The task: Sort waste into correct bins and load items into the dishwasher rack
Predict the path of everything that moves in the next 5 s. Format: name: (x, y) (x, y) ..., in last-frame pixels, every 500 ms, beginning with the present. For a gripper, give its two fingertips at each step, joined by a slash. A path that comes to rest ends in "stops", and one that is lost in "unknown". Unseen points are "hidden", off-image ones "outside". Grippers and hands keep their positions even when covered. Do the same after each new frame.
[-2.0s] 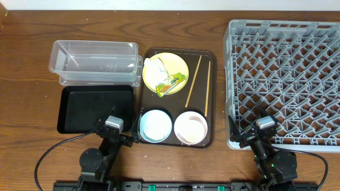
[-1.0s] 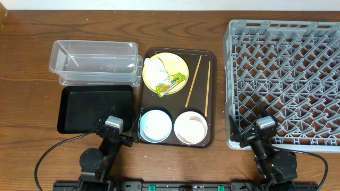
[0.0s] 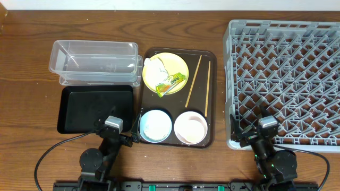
robot's left gripper: (116, 107)/(140, 115) (118, 112)/(141, 116) (117, 101)/(141, 102) (116, 101)/(140, 100) (116, 97)/(140, 97) (125, 81)/(148, 82) (143, 70)/(162, 73) (146, 70)/(164, 73) (154, 75)/(161, 76) (159, 66)/(159, 66) (121, 49)/(125, 49)
robot's right gripper: (231, 114)/(259, 107) (240, 105)/(269, 102) (237, 91)/(266, 89) (236, 85)/(266, 83) (236, 85)/(265, 83) (236, 85)/(265, 83) (235, 86)/(265, 83) stops

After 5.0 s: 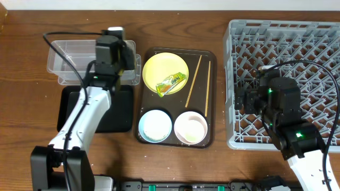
yellow-green snack wrapper: (171, 84) (171, 84) (171, 84) (171, 84) (172, 83) (161, 64) (120, 50) (114, 71) stops
robot's left gripper: (121, 49)/(125, 49) (126, 55)/(137, 55) (153, 75)/(164, 78) (157, 88)/(165, 91) (162, 90)/(163, 90) (148, 66)/(149, 67) (103, 59)/(106, 59) (100, 61)/(109, 60) (112, 87)/(131, 84) (123, 95)/(143, 92) (147, 106)/(167, 109)

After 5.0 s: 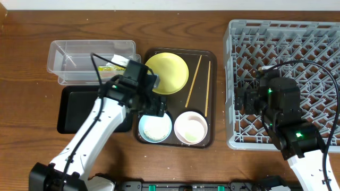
light blue bowl: (155, 126) (155, 126) (155, 126) (152, 114) (151, 112) (153, 112) (153, 113) (152, 111) (138, 105) (121, 97) (113, 92)
white rice: (156, 128) (156, 128) (156, 128) (152, 116) (152, 114) (154, 115) (153, 115) (152, 113) (138, 107) (118, 101) (108, 104)
robot's left gripper: (147, 106)/(167, 109) (155, 112)/(173, 112) (161, 116)/(174, 115) (165, 111)/(169, 111) (165, 111)/(168, 111) (168, 115)/(171, 115) (168, 114)/(169, 114) (166, 113)/(167, 113) (154, 101)/(155, 101) (127, 90)/(127, 90) (111, 84)/(111, 84)

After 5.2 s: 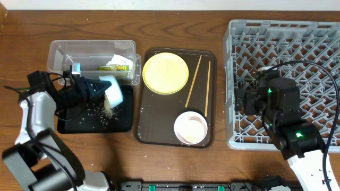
light blue bowl: (112, 91) (115, 89) (115, 88) (114, 88) (113, 88) (112, 87) (114, 86) (136, 101) (148, 108) (151, 110) (152, 111)
robot's left gripper: (110, 83)/(110, 83) (110, 81)/(110, 80) (109, 80)/(109, 80) (110, 82)/(110, 82) (107, 80)/(107, 80) (106, 79)/(105, 79) (110, 79)/(110, 79) (151, 98)/(151, 98) (160, 110)/(161, 110) (154, 110)/(165, 113) (170, 108)/(182, 113)

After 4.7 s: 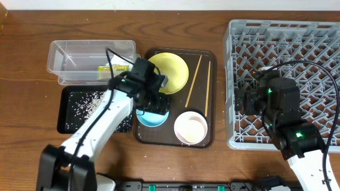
white cup: (191, 130) (191, 130) (188, 128) (182, 113) (173, 89) (169, 75) (172, 76) (178, 80) (184, 84) stops
robot's left gripper: (158, 105)/(170, 108) (176, 114)/(188, 120) (178, 123)/(183, 126) (178, 119)/(178, 119) (156, 77)/(157, 77) (161, 77)/(161, 77) (165, 79)/(166, 79) (178, 87)/(178, 86) stops
robot's right gripper: (235, 90)/(265, 87) (235, 90)/(265, 87) (235, 91)/(265, 88) (238, 90)/(268, 88) (225, 85)/(251, 82) (192, 94)/(204, 83) (188, 93)/(191, 74) (188, 95)/(186, 75) (186, 97)/(184, 79) stops

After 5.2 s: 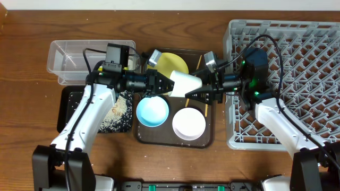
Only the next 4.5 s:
white cup: (185, 84) (185, 84) (185, 84) (185, 83) (187, 76) (209, 70) (263, 66) (297, 100) (308, 114) (307, 116)
robot's left gripper: (178, 87)/(178, 87) (178, 87)/(178, 87) (178, 87)/(178, 87) (177, 87)/(179, 86) (155, 87)/(163, 84) (128, 94)/(140, 91) (125, 94)/(139, 91) stops
robot's right gripper: (186, 94)/(184, 81) (186, 94)/(184, 81) (186, 94)/(184, 81) (186, 94)/(184, 81) (185, 81)/(188, 73) (205, 74)/(215, 72) (262, 73)/(278, 77) (296, 99)/(313, 107) (305, 108)/(321, 117) (295, 104)/(320, 119)

